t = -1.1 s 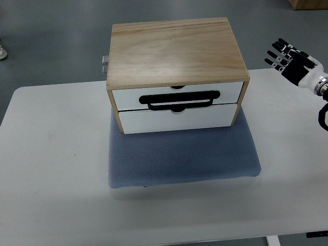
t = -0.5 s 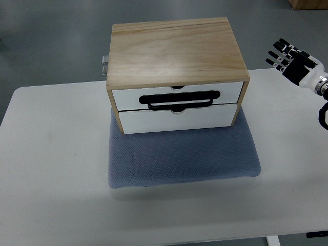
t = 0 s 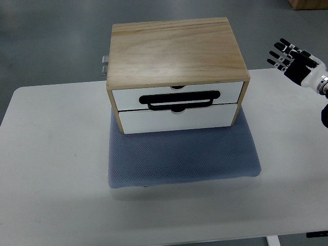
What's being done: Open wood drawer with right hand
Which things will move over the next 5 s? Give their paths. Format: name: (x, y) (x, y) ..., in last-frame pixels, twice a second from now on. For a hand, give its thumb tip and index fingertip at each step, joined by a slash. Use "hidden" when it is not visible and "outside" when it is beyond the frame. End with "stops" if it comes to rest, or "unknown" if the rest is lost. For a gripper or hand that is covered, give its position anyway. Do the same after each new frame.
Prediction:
white-fronted wooden drawer with black handle: (178, 96) (178, 96) (178, 96) (178, 96) (178, 96) (178, 96) (178, 96) (178, 97) (178, 101) (179, 107) (180, 112)
black and white robot hand: (292, 52)/(281, 39) (297, 52)/(282, 32) (306, 41)/(308, 6) (278, 37)/(257, 6) (200, 125)/(152, 78) (206, 124)/(167, 85) (208, 127)/(172, 90) (208, 133)/(173, 97) (208, 140)/(172, 104) (212, 154)/(172, 117) (220, 156)/(178, 116)

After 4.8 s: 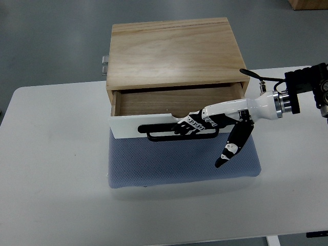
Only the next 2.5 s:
black and white robot hand: (216, 167)/(172, 129) (227, 141)/(185, 97) (238, 115)/(198, 66) (265, 58)/(238, 24) (288, 33)/(272, 18) (288, 50)/(272, 39)

